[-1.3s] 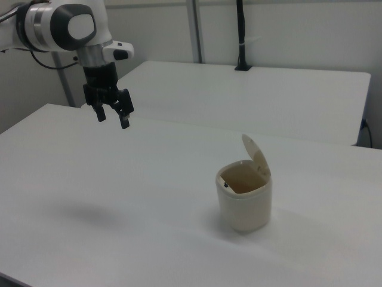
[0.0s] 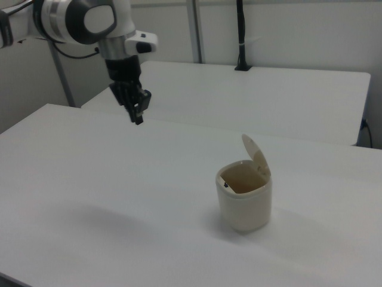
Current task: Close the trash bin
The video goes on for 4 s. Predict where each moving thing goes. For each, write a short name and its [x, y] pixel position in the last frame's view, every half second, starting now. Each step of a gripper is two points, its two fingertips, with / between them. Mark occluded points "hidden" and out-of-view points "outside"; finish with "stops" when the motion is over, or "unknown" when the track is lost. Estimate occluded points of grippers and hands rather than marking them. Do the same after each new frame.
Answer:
cream trash bin lid: [256, 155] [256, 155] [256, 155] [252, 162] [247, 171] [245, 176] stops
gripper: [141, 123]/[136, 121] [203, 112]/[201, 110] [252, 117]/[250, 115] [263, 135]/[261, 134] [244, 159]/[242, 158] [231, 178]/[229, 176] [234, 176]/[232, 174] [215, 152]/[204, 144] [146, 130]/[125, 123]

